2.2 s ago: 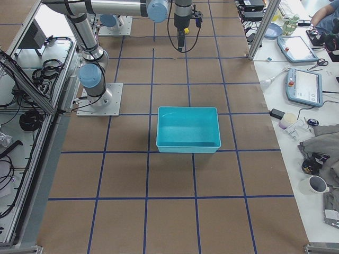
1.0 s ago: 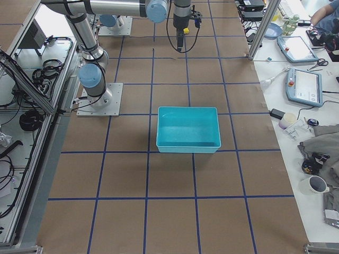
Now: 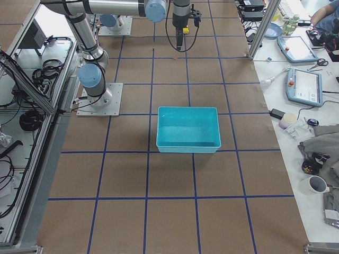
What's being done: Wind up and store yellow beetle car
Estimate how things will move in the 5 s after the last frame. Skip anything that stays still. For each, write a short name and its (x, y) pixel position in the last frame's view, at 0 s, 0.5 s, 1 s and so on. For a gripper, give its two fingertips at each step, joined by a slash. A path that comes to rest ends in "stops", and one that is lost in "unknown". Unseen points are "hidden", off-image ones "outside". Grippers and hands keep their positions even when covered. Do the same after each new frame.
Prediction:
robot's left gripper: outside outside outside outside outside (187, 6)/(179, 10) (187, 16)/(177, 17) (192, 22)/(181, 23) (192, 25)/(183, 26) (193, 26)/(184, 27) (192, 28)/(184, 29)

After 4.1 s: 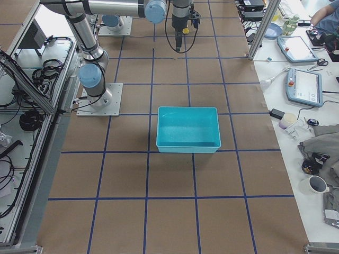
robot's left gripper: (192, 26)/(183, 27) (193, 27)/(184, 28) (192, 28)/(184, 29) (191, 28)/(185, 28) (190, 28)/(185, 28) (189, 27)/(184, 28) (189, 26)/(184, 26) (188, 25)/(183, 25) (186, 24)/(181, 24) (186, 22)/(181, 22) (185, 21)/(180, 21)

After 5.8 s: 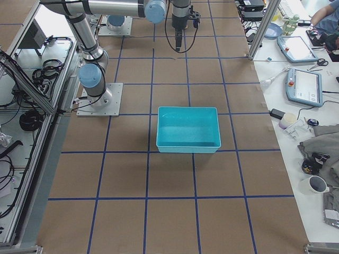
yellow beetle toy car: hidden hidden (202, 94) (203, 98) (205, 105) (206, 107) stops
robot's left gripper: (188, 20)/(179, 20) (188, 19)/(179, 20) (188, 20)/(179, 20) (188, 19)/(179, 20) (188, 17)/(180, 19) (189, 8)/(183, 11) outside/(185, 2) outside outside stops
robot's right gripper: (178, 41)/(178, 51) (178, 41)/(178, 51) (178, 41)/(178, 52) (179, 42)/(179, 52) (183, 48)/(187, 58) (191, 63)/(202, 71) (195, 78)/(209, 83) (196, 93)/(211, 96) (196, 103)/(210, 105) (197, 106)/(210, 108) (200, 107)/(207, 108)

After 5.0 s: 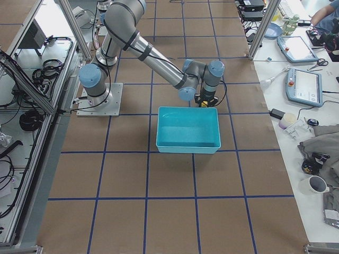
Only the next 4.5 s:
yellow beetle toy car: (206, 107) (205, 104) (203, 101) (199, 107) (192, 121) (187, 131) (184, 133) stops
robot's right gripper: (199, 107)/(207, 108) (204, 94)/(212, 95) (203, 87)/(211, 89) (191, 110)/(199, 112) (183, 125)/(191, 127) (183, 128)/(192, 130) (181, 122)/(197, 127) (179, 93)/(190, 105) (189, 67)/(190, 80) (188, 49)/(185, 60)

